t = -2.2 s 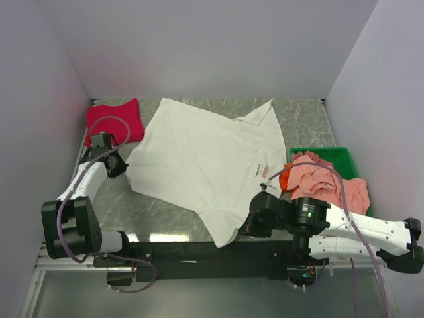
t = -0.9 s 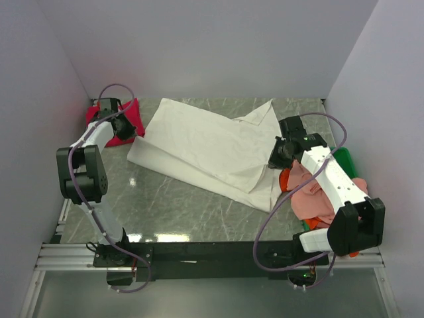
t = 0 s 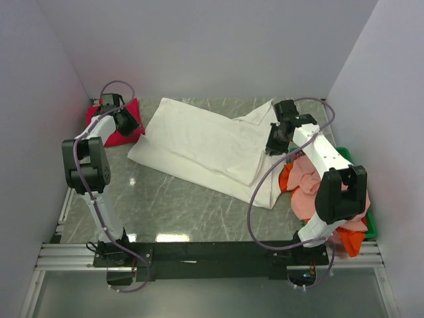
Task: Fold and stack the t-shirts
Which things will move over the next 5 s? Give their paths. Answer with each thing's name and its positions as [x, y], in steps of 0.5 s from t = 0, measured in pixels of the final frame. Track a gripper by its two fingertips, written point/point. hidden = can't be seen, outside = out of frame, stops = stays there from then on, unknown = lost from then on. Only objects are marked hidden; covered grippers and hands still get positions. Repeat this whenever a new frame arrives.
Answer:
robot's left gripper: [135, 133]/[140, 128] [144, 138]/[155, 131] [147, 149]/[159, 142] [148, 148]/[160, 142] [147, 148]/[159, 141] [147, 150]/[159, 143] [146, 150]/[158, 143] [146, 150]/[158, 143] stops
robot's right gripper: [267, 153]/[270, 154] [257, 161]/[266, 164] [241, 179]/[249, 182] [243, 183]/[251, 185] [248, 179]/[248, 179] [243, 162]/[243, 162] [237, 153]/[243, 153] [246, 172]/[257, 175] [257, 198]/[268, 203] [259, 199]/[271, 204] [266, 204]/[266, 204]

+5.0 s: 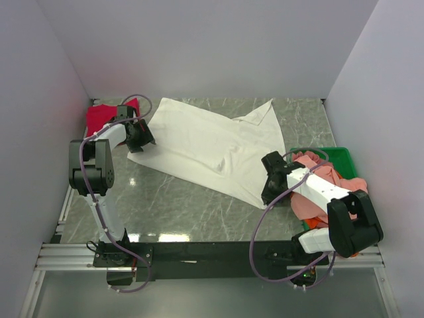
white t-shirt: [210, 151] [210, 151] [210, 151] [210, 151] [210, 151] [209, 152] [207, 161] [204, 177] [203, 181] stops
robot's left gripper: [143, 150]/[154, 143] [141, 150]/[152, 144] [139, 150]/[151, 144] [139, 150]/[152, 144] [158, 139]/[171, 134] [163, 150]/[176, 145] [158, 164]/[170, 158] [149, 188]/[162, 179] [145, 188]/[159, 178] [145, 154]/[158, 145] [145, 143]/[158, 134]
robot's right gripper: [266, 204]/[266, 204] [269, 205]/[269, 205] [270, 207]/[279, 212] [271, 199]/[281, 204] [251, 172]/[261, 175] [241, 178]/[249, 181] [239, 184]/[247, 187] [237, 203]/[246, 205] [246, 211]/[255, 214] [252, 165]/[262, 170] [254, 135]/[262, 138]

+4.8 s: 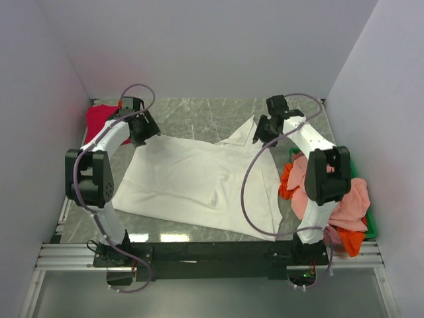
robot's left gripper: [146, 143]/[159, 135] [135, 147]/[148, 138] [130, 144]/[142, 134] [130, 144]/[142, 134] [131, 144]/[142, 134] [141, 133]/[153, 125] [146, 132]/[157, 125] [146, 130]/[157, 124] [145, 132]/[154, 127] [147, 132]/[150, 130] [149, 132]/[149, 132]
robot's right gripper: [254, 143]/[263, 146] [252, 125]/[259, 128] [250, 117]/[257, 120] [250, 118]/[254, 121] [254, 120]/[254, 120] [266, 127]/[266, 127] [274, 131]/[274, 131] stops

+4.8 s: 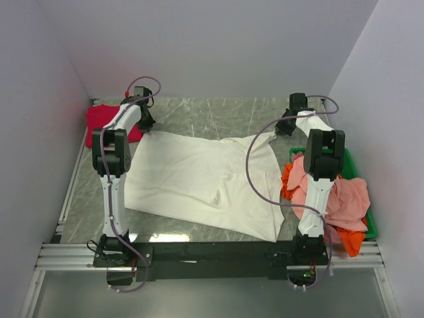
white t-shirt: [203, 183] [203, 182] [203, 182] [203, 186] [203, 189] [203, 193] stops
robot's left gripper: [149, 132]/[149, 132] [152, 129]/[152, 129] [147, 126]/[147, 126] [141, 145]/[141, 145] [135, 151]/[135, 151] [130, 155]/[130, 155] [128, 161]/[128, 161] [125, 166]/[125, 166] [125, 165]/[134, 160] [145, 165]/[155, 160] [147, 166]/[157, 161]
robot's right gripper: [277, 133]/[277, 133] [277, 122]/[277, 122] [277, 130]/[277, 130] [274, 147]/[274, 147] [270, 172]/[270, 172] [275, 182]/[275, 182] [274, 196]/[274, 196] [269, 207]/[269, 207] [267, 196]/[272, 198] [227, 210]/[232, 210] [232, 215]/[239, 215]

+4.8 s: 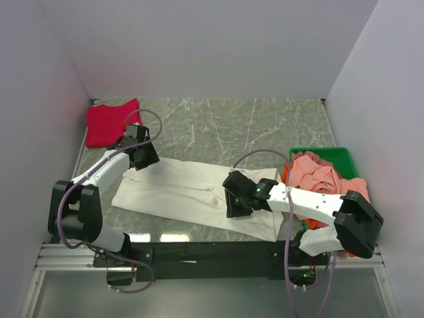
robot's left gripper: [147, 165]/[157, 161] [148, 166]/[157, 161] [148, 167]/[158, 163] [148, 168]/[158, 163] [148, 169]/[159, 165] [148, 170]/[159, 166] [144, 171]/[156, 166] [141, 171]/[153, 167] [144, 173]/[155, 168] stops
robot's right gripper: [228, 216]/[234, 215] [241, 215]/[248, 214] [244, 212]/[244, 212] [250, 196]/[257, 197] [234, 195]/[240, 195] [242, 204]/[247, 203] [243, 204]/[246, 203] [243, 200]/[243, 200] [240, 205]/[240, 205] [245, 203]/[246, 203] [244, 204]/[248, 204]

